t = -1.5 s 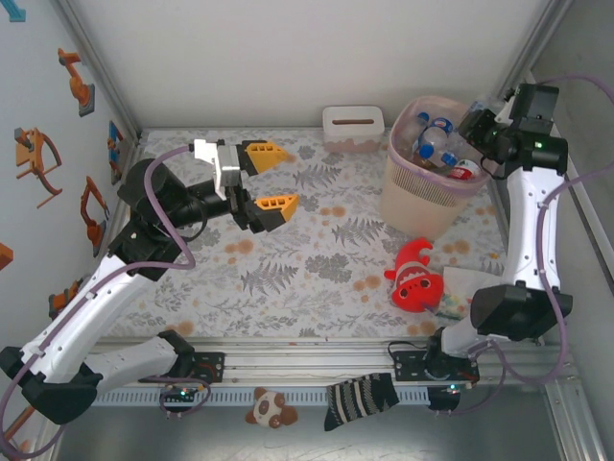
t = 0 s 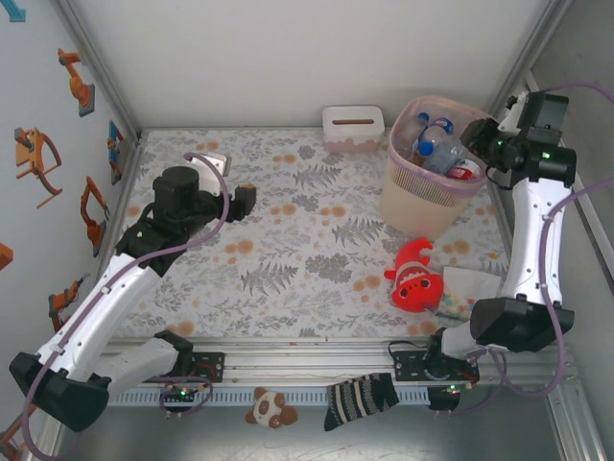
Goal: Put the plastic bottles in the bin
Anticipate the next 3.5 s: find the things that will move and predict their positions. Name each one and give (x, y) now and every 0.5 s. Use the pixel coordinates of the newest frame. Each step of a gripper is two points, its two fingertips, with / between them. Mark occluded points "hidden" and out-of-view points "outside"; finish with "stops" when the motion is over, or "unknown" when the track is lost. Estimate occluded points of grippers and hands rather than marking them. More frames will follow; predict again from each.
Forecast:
clear bottle with blue cap: (450, 153) (447, 154) (438, 158) stops
robot's left gripper: (217, 177)/(249, 185) (218, 183)/(249, 190) (218, 183)/(248, 190) (216, 184)/(246, 191) (203, 197)/(234, 201) (183, 216)/(219, 216) (176, 232)/(210, 230) (175, 222)/(208, 221)
robot's right gripper: (468, 135)/(478, 142) (460, 132)/(466, 136) (423, 152)/(426, 153) (429, 152)/(431, 153) (440, 161)/(448, 164) (426, 209)/(460, 217) (427, 234)/(461, 242) (424, 225)/(458, 232)

